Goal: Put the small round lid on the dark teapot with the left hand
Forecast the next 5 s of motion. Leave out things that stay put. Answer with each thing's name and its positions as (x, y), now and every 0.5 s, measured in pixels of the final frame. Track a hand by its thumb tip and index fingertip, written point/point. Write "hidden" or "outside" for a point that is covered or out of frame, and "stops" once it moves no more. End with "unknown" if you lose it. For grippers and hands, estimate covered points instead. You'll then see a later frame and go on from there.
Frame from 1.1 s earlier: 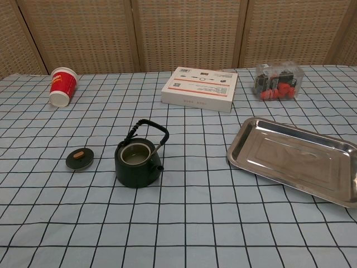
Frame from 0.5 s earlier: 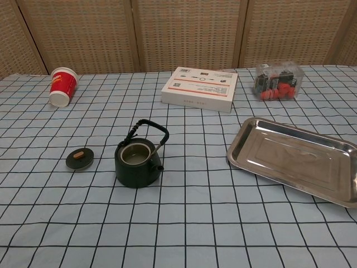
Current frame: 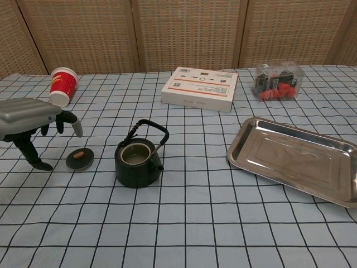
small round dark lid with wooden knob: (80, 159) (80, 159) (79, 158) (78, 146) (97, 133) (125, 143) (135, 150) stops
left robot hand: (51, 169)/(80, 136) (68, 174)/(94, 146) (74, 174)/(93, 151) (78, 162)/(91, 141) (97, 151)/(110, 127) (123, 162)/(138, 138) (134, 166)/(163, 133) (133, 125)/(161, 115) (125, 118)/(142, 137) (128, 132)/(140, 153) (132, 135)/(143, 153)

